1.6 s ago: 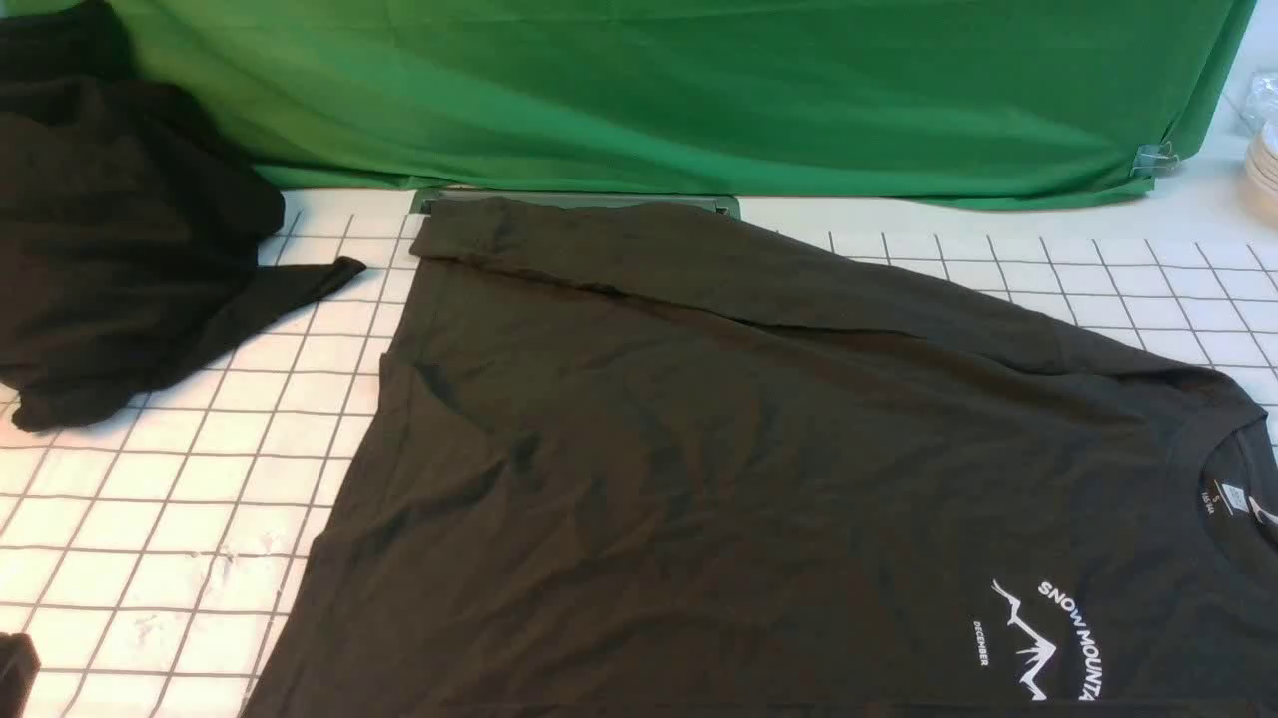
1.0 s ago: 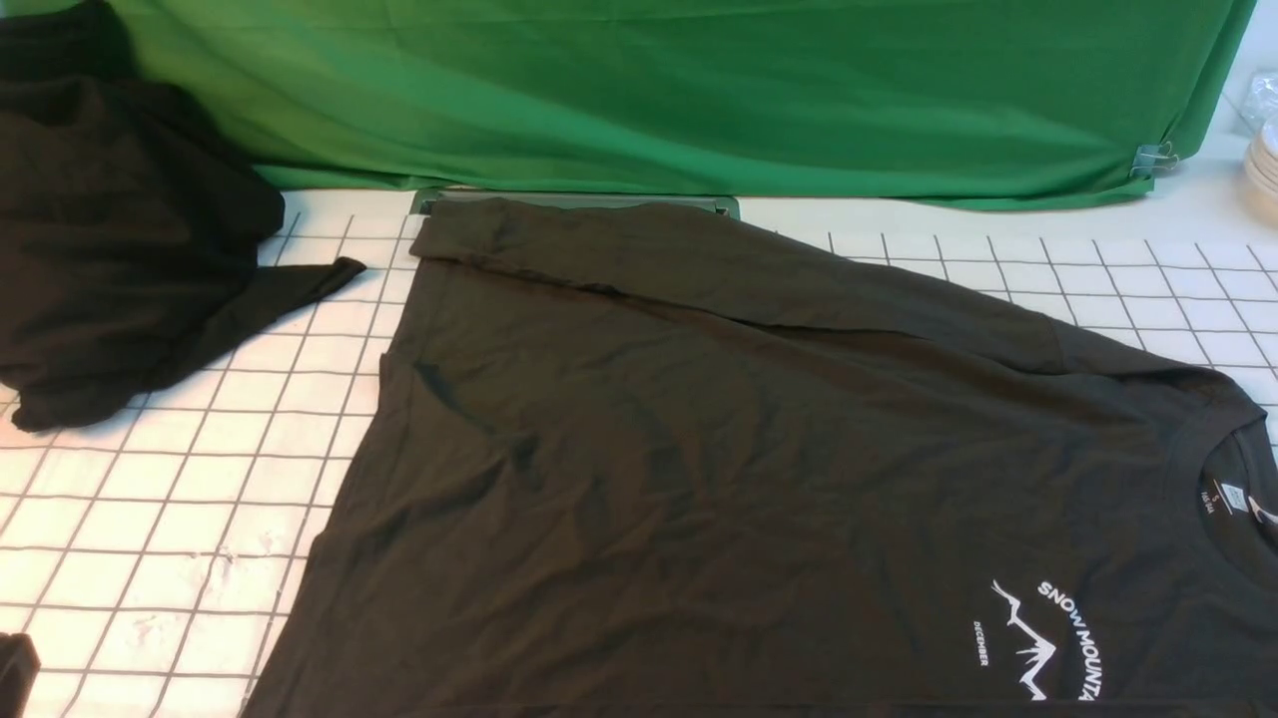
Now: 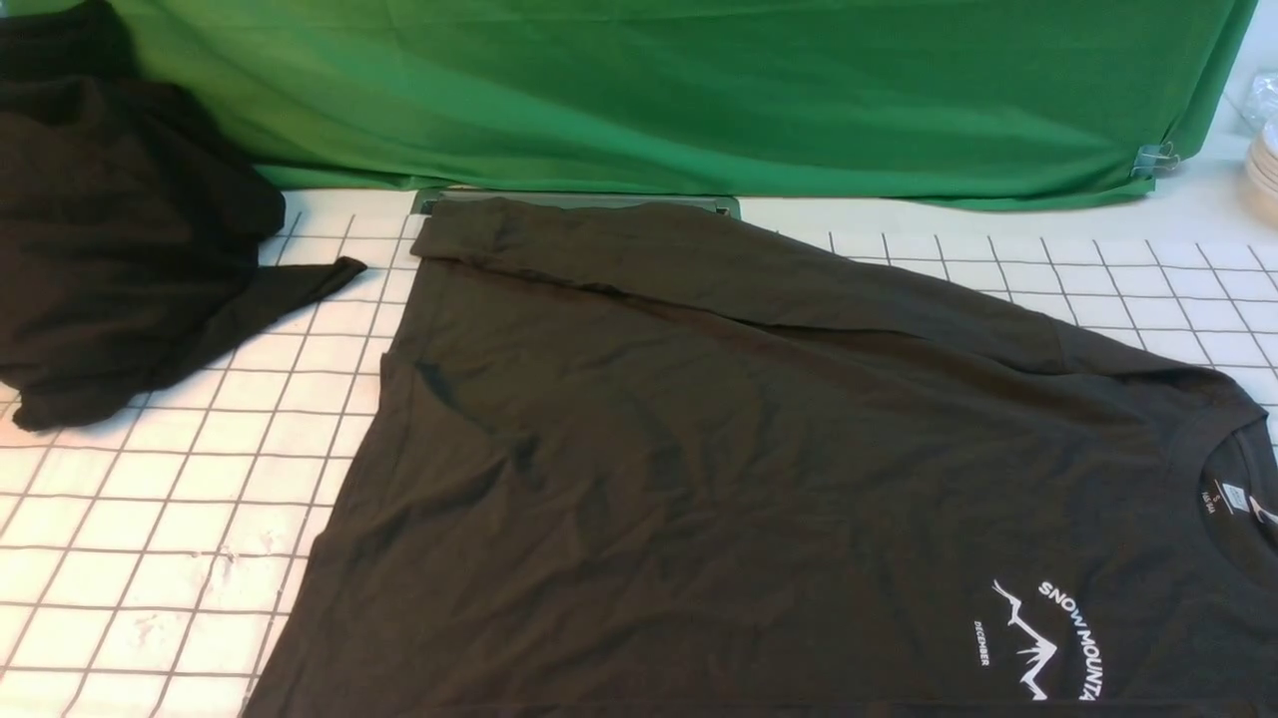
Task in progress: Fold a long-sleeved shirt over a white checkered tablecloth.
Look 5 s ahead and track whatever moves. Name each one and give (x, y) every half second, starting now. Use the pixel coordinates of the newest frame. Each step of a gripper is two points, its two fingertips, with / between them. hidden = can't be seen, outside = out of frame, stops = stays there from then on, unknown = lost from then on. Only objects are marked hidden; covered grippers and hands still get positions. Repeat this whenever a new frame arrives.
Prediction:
robot's left gripper: outside (208, 637)/(208, 637) outside outside outside (403, 292)/(406, 293) (416, 350)/(421, 353) (331, 226)/(408, 255) (394, 201)/(461, 202) (432, 229)/(444, 228) (415, 116)/(420, 117)
robot's right gripper: outside outside (1231, 530)/(1233, 529) (1178, 540)/(1180, 539) (1177, 528)/(1180, 527) (1176, 485)/(1179, 484) (1176, 496)/(1178, 495) (1173, 504)/(1178, 503) (1173, 524)/(1179, 523) (1172, 531)/(1180, 529) (1173, 546)/(1181, 543)

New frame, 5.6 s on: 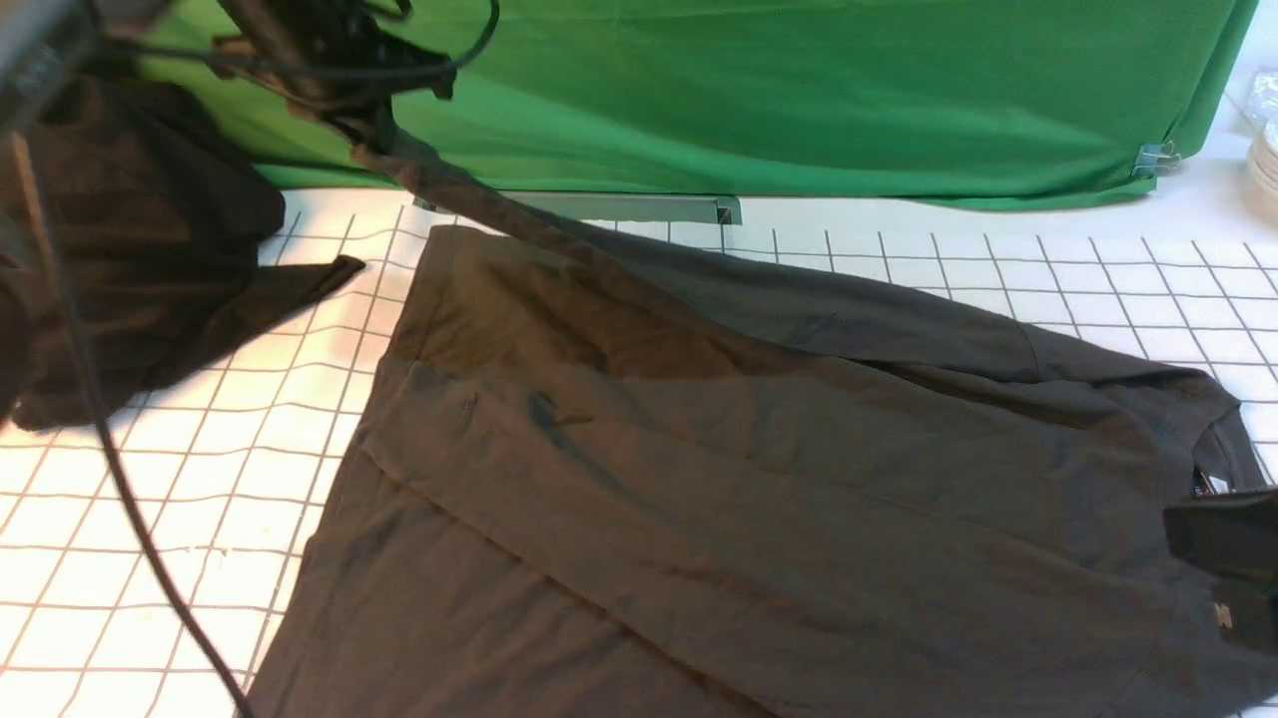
dark long-sleeved shirt: (751, 501) (751, 511) (750, 516) (748, 519) (747, 521) (740, 523) stops
robot's left gripper: (376, 135)/(382, 136) (312, 320)/(319, 320) (284, 554)/(303, 553) (183, 704)/(290, 698) outside outside outside outside outside (164, 679)/(166, 679) (181, 687)/(182, 687)
robot's right gripper: (1178, 531)/(1186, 528) (1162, 532)/(1171, 530) (1156, 520)/(1165, 517) (1155, 523)/(1166, 520) (1156, 527)/(1166, 525) (1172, 609)/(1182, 604) (1164, 598)/(1174, 593) (1162, 593)/(1172, 589) (1160, 588)/(1170, 584) outside outside

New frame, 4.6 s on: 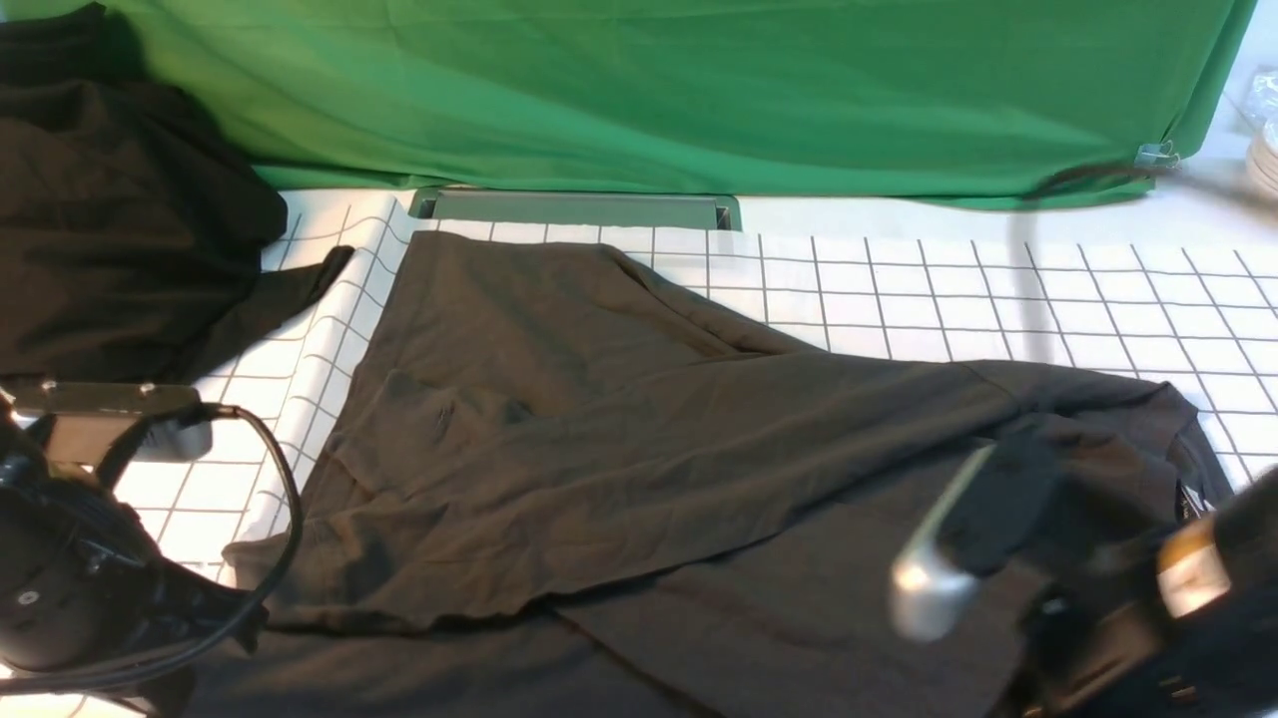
dark long-sleeved shirt: (731, 525) (731, 525) (755, 488) (780, 451) (791, 414) (787, 400) (787, 401) (787, 401) (784, 385) stops
robot's left gripper: (169, 689)/(170, 689) (186, 681)/(187, 682) (210, 674)/(212, 674) (282, 366)/(284, 365) (416, 160)/(417, 160) (436, 190)/(438, 190) (435, 188)/(436, 188) (434, 189)/(435, 189) (429, 174)/(430, 174) (432, 181)/(434, 181) (375, 194)/(426, 192)
robot's right gripper: outside outside outside (969, 575)/(974, 568) (955, 349)/(960, 344) (886, 354)/(917, 326) (1119, 337)/(1181, 312) (1138, 444)/(1192, 440) (1182, 342)/(1184, 342) (1148, 334)/(1179, 328) (1141, 270)/(1174, 265)

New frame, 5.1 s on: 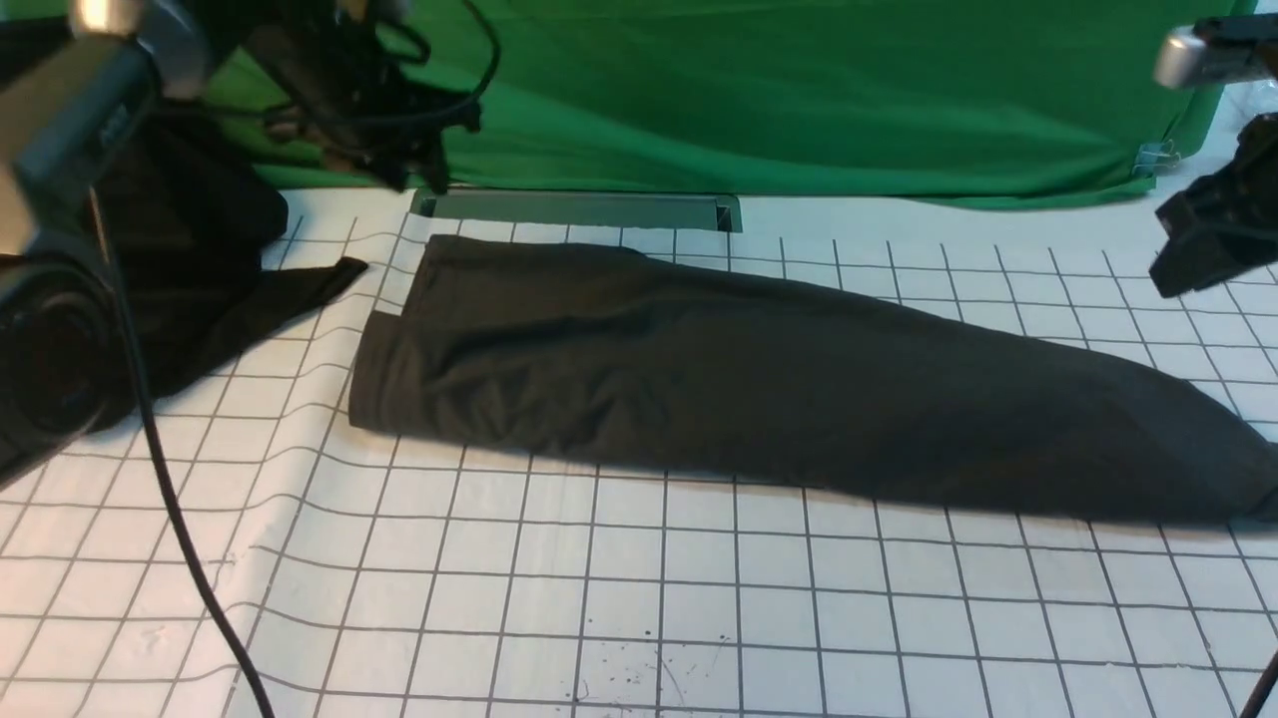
dark long-sleeved shirt: (779, 383) (779, 383) (767, 387) (767, 387) (782, 388) (809, 389) (835, 391) (865, 387) (795, 369) (713, 375) (707, 376)
robot's left gripper: (403, 183)/(441, 182) (522, 340)/(522, 340) (414, 364)/(415, 364) (423, 355)/(423, 355) (474, 291)/(475, 291) (480, 291)/(480, 291) (478, 282)/(478, 282) (456, 222)/(456, 222) (463, 218)/(464, 218) (337, 205)/(337, 205) (348, 198)/(349, 198)
robot's right gripper: (1156, 279)/(1184, 275) (1172, 429)/(1174, 429) (1204, 451)/(1210, 450) outside (1212, 447)/outside (1195, 475)/(1239, 484) outside outside (804, 177)/(811, 177) (559, 278)/(566, 279) (553, 289)/(621, 272)

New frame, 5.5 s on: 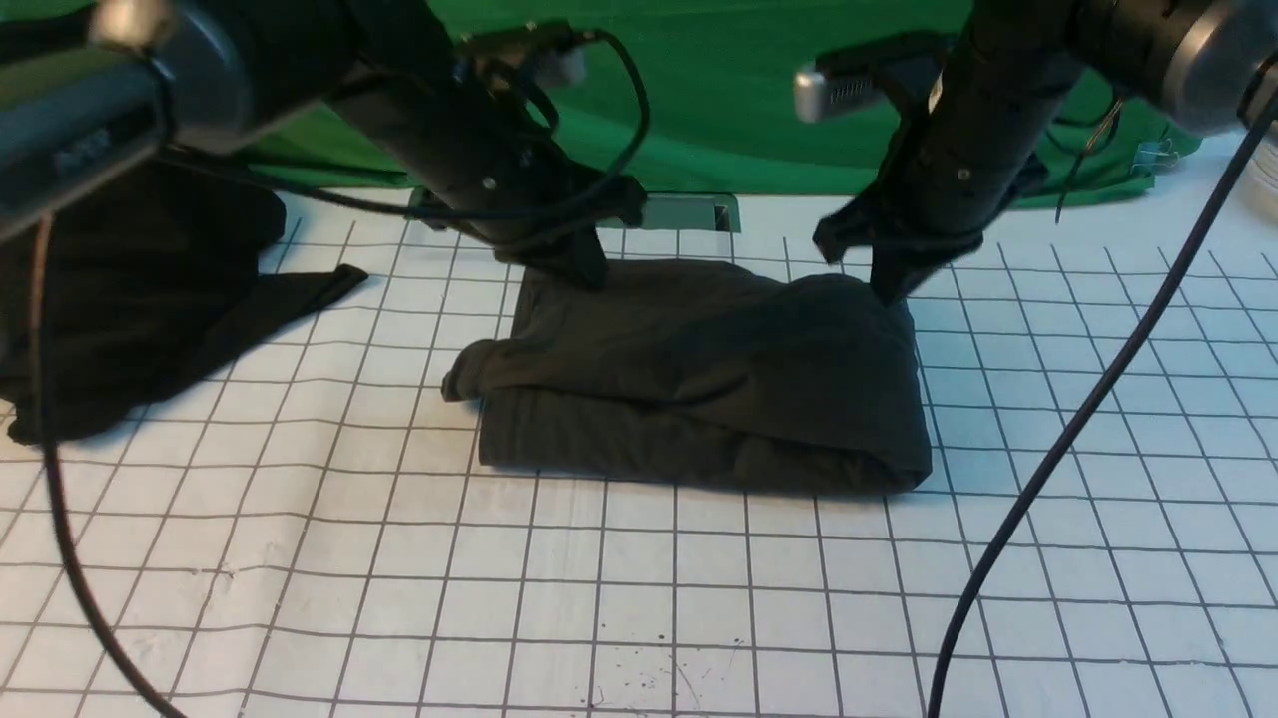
robot's left gripper: (597, 274)/(598, 274) (577, 413)/(577, 413) (599, 308)/(600, 308) (585, 449)/(585, 449) (582, 380)/(583, 380) (555, 456)/(555, 456) (392, 131)/(392, 131) (168, 162)/(168, 162) (430, 180)/(431, 180) (518, 256)/(547, 256) (525, 334)/(577, 334)
robot's right gripper: (878, 289)/(879, 289) (908, 476)/(908, 476) (843, 354)/(843, 354) (877, 473)/(877, 473) (829, 333)/(829, 333) (845, 394)/(845, 394) outside outside outside (1193, 287)/(1193, 287) (1185, 284)/(1185, 284)

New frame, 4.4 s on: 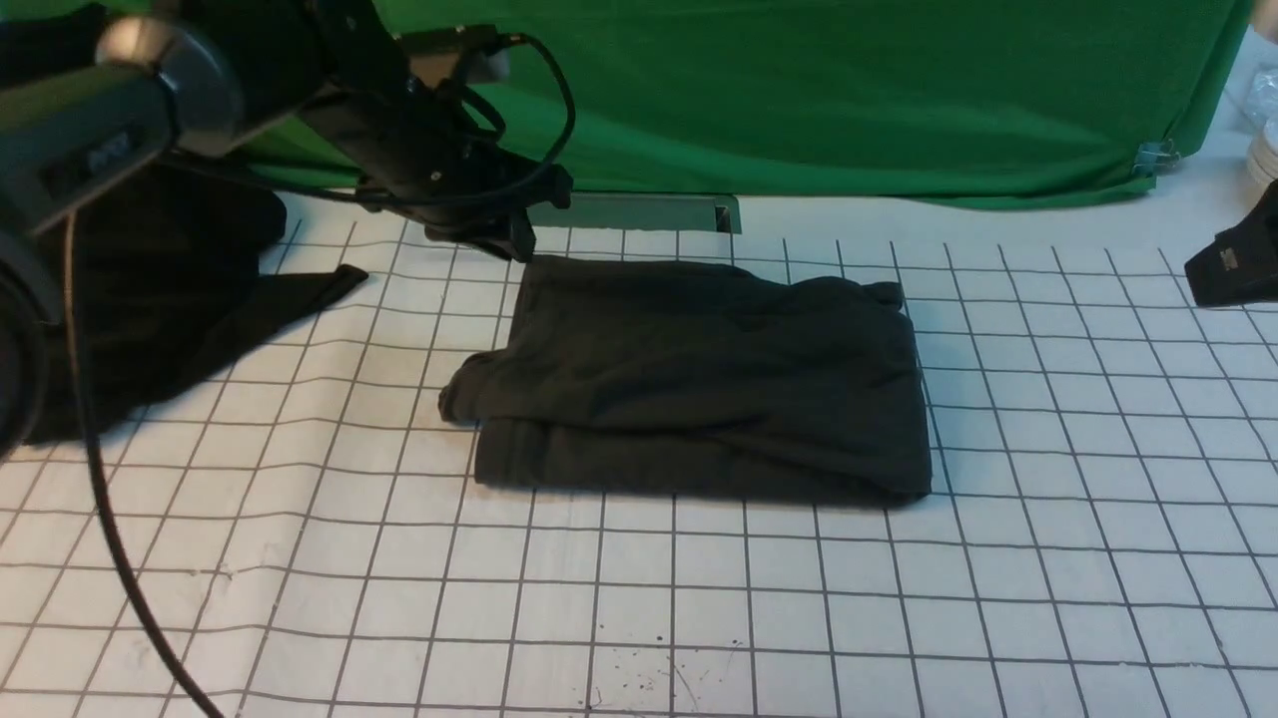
dark long-sleeved shirt: (697, 383) (697, 383) (697, 377) (695, 378) (693, 379) (693, 379) (685, 375) (667, 373) stops
robot's left gripper: (517, 245)/(530, 245) (517, 329)/(576, 328) (549, 282)/(553, 283) (528, 313)/(557, 316) (527, 295)/(565, 299) (566, 326)/(570, 327) (529, 227)/(532, 228) (485, 256)/(489, 256) (404, 230)/(465, 242) (346, 188)/(346, 188) (128, 487)/(128, 487)
robot's right gripper: (1203, 281)/(1204, 281) (1186, 288)/(1186, 288) (1183, 272)/(1183, 272) (1167, 270)/(1168, 269) (1167, 270)/(1168, 270) (1167, 270)/(1168, 270) (1167, 274)/(1168, 274) (1167, 274)/(1168, 273) (1176, 252)/(1177, 252) outside outside

